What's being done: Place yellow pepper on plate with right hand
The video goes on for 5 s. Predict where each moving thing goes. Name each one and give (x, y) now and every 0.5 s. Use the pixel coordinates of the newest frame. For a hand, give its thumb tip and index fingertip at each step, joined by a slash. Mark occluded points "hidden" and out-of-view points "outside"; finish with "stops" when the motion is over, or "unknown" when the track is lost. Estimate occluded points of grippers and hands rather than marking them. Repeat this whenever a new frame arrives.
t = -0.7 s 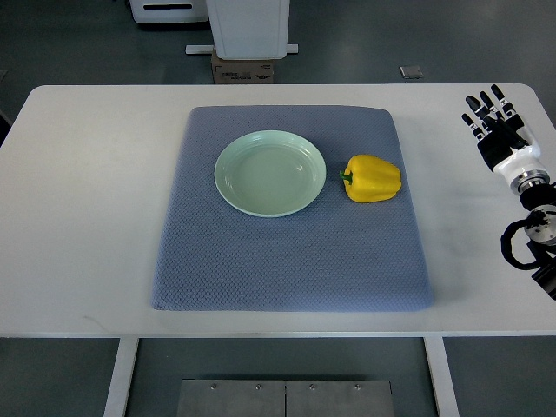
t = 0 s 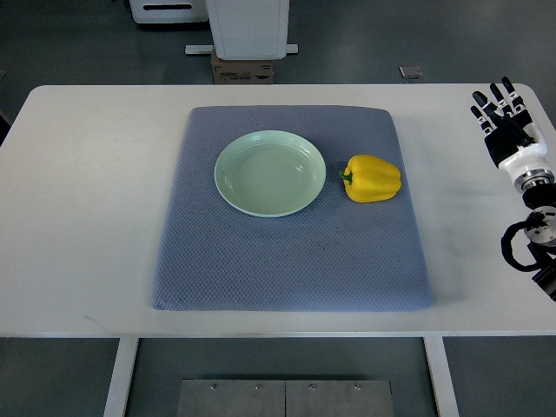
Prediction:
right robot hand: (476, 94)/(505, 78) (472, 94)/(501, 76) (445, 90)/(473, 62) (403, 99)/(422, 51) (380, 129)/(381, 66) (357, 160)/(340, 82) (357, 179)/(332, 102) (362, 196)/(330, 124) (367, 206)/(331, 138) (371, 206)/(337, 144) (371, 202)/(341, 157)

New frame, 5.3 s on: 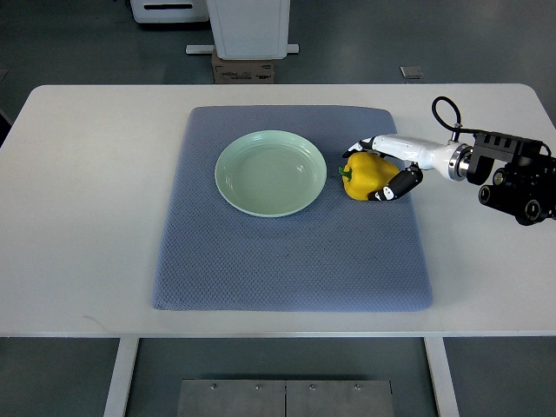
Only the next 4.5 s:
yellow bell pepper: (370, 176) (369, 172) (357, 142) (291, 148) (274, 162) (268, 159) (261, 167) stops
right robot hand: (368, 197)/(343, 155) (367, 193)/(343, 150) (355, 164)/(330, 118) (290, 171)/(265, 124) (272, 184)/(250, 137) (267, 182)/(246, 128) (273, 185)/(255, 107) (286, 143)/(300, 64) (324, 98)/(364, 34) (364, 89)/(416, 49)

